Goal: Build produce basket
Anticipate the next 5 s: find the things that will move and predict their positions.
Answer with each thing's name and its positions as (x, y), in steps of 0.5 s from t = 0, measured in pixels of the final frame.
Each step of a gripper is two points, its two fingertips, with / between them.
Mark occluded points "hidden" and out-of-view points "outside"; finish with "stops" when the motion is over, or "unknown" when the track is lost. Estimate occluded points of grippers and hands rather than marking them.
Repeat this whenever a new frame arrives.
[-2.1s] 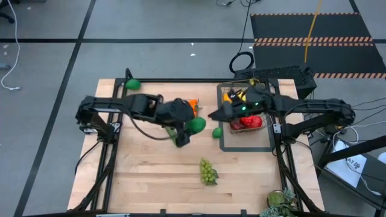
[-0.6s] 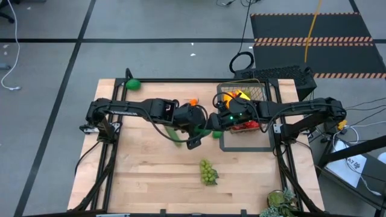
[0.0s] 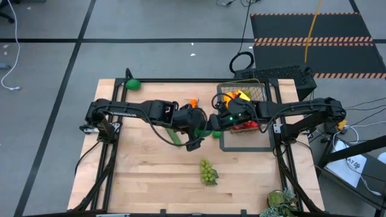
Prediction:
green avocado: (202, 130) (209, 127) (226, 111) (244, 94) (253, 84) (254, 83) (253, 85) (252, 90) (252, 94) stops
robot's left gripper: (200, 122)/(204, 139) (181, 122)/(186, 138) (179, 116)/(187, 128) (184, 114)/(191, 122) (183, 113)/(189, 119) (180, 113)/(187, 119) (169, 106)/(174, 113) (168, 102)/(172, 110) (171, 97)/(175, 104) (161, 83)/(166, 89) (137, 78)/(143, 84)
robot's right gripper: (199, 128)/(205, 129) (206, 126)/(210, 128) (229, 110)/(235, 111) (242, 91)/(251, 91) (249, 87)/(259, 84) (250, 84)/(262, 80) (247, 79)/(259, 78) (246, 85)/(251, 86) (255, 80)/(259, 82) (256, 83)/(259, 84) (251, 85)/(254, 84)

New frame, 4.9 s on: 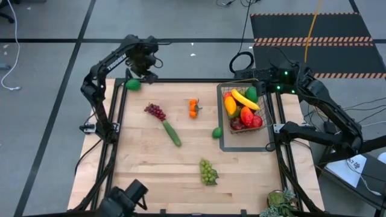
green avocado: (133, 84) (133, 84) (133, 84) (132, 87) (131, 90) (131, 91) (136, 88) (159, 74) (177, 64) (195, 54) (209, 48)
robot's left gripper: (141, 78)/(147, 83) (132, 77)/(136, 84) (131, 80)/(137, 91) (133, 80)/(138, 91) (132, 81)/(139, 91) (128, 88)/(136, 96) (131, 86)/(138, 94) (157, 66)/(168, 69) (181, 25)/(184, 21) (191, 28)/(194, 26) (210, 42)/(214, 41)
robot's right gripper: (252, 84)/(256, 83) (247, 78)/(250, 76) (245, 68)/(248, 68) (240, 75)/(242, 74) (235, 83)/(237, 82) (234, 85)/(236, 84) (233, 84)/(236, 82) (227, 83)/(230, 81) (225, 58)/(229, 51) (225, 53)/(236, 38) (218, 66)/(227, 49)

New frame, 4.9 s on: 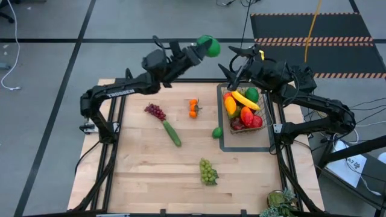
green avocado: (209, 46) (213, 52) (216, 55) (219, 56) (224, 57) (227, 68) (256, 49) (260, 46) (259, 46) (256, 43) (261, 35)
robot's left gripper: (208, 40)/(211, 39) (213, 48)/(217, 48) (214, 51)/(219, 51) (215, 53)/(220, 53) (199, 43)/(204, 44) (161, 66)/(171, 73) (147, 91)/(154, 99) (149, 102)/(155, 110) (150, 106)/(156, 114) (152, 104)/(157, 113) (154, 98)/(161, 107)
robot's right gripper: (219, 64)/(228, 47) (216, 66)/(226, 49) (212, 66)/(222, 48) (212, 66)/(220, 51) (221, 62)/(229, 51) (230, 69)/(228, 65) (263, 49)/(251, 49) (274, 43)/(259, 43) (266, 49)/(256, 46) (253, 53)/(259, 38) (246, 44)/(267, 27)

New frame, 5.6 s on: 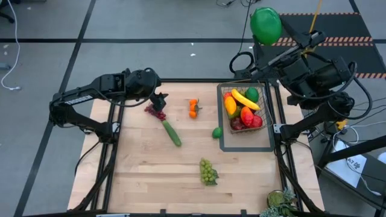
green avocado: (252, 94) (252, 94) (252, 94) hidden hidden hidden hidden (247, 97) stops
green avocado: (266, 26) (258, 37) (258, 56) (229, 79) (204, 107) (246, 118) (258, 122) (262, 122) stops
robot's left gripper: (161, 85)/(168, 95) (161, 83)/(168, 93) (160, 84)/(167, 93) (156, 91)/(163, 100) (155, 95)/(162, 104) (156, 102)/(163, 110) (156, 101)/(163, 109) (161, 101)/(169, 108) (169, 108)/(178, 114) (172, 107)/(180, 112) (172, 108)/(181, 113)
robot's right gripper: (255, 36)/(279, 19) (250, 43)/(268, 32) (257, 56)/(272, 54) (226, 78)/(235, 75) (202, 106)/(207, 104) (239, 119)/(251, 115) (252, 123)/(263, 118) (259, 124)/(269, 118) (258, 122)/(269, 114) (238, 120)/(247, 114) (206, 113)/(210, 110)

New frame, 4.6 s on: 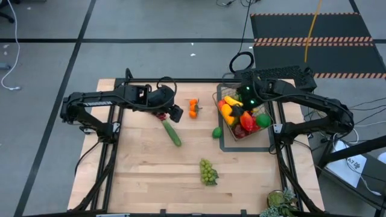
green avocado: (245, 98) (245, 98) (245, 98) (255, 99) (260, 100) stops
robot's left gripper: (172, 107)/(181, 111) (172, 108)/(181, 113) (173, 118)/(182, 123) (172, 122)/(182, 126) (172, 120)/(182, 124) (170, 112)/(179, 117) (163, 113)/(172, 119) (174, 106)/(180, 115) (165, 125)/(175, 125) (157, 134)/(171, 131) (160, 134)/(171, 129)
robot's right gripper: (230, 116)/(238, 112) (206, 115)/(209, 111) (213, 110)/(214, 109) (221, 102)/(222, 101) (225, 96)/(226, 95) (218, 89)/(218, 88) (215, 92)/(216, 92) (222, 96)/(222, 96) (226, 97)/(227, 96) stops

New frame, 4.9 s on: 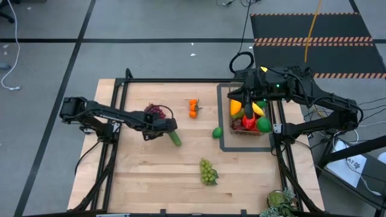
green cucumber: (172, 133) (173, 133) (175, 133) (176, 133) (177, 134) (177, 134) (176, 134) (186, 105) (157, 79) (150, 74) (142, 70)
robot's left gripper: (162, 134)/(173, 129) (160, 133)/(170, 128) (165, 129)/(175, 124) (171, 132)/(181, 127) (174, 130)/(180, 129) (174, 132)/(183, 133) (176, 132)/(181, 133) (189, 101)/(192, 102) (161, 70)/(159, 72) (141, 67)/(136, 69) (140, 57)/(137, 63)
robot's right gripper: (228, 97)/(228, 96) (228, 97)/(228, 96) (224, 96)/(224, 94) (223, 92)/(224, 91) (224, 93)/(224, 92) (228, 93)/(228, 92) (227, 93)/(228, 92) (226, 83)/(226, 82) (224, 79)/(224, 79) (214, 90)/(214, 90) (202, 97)/(202, 96)

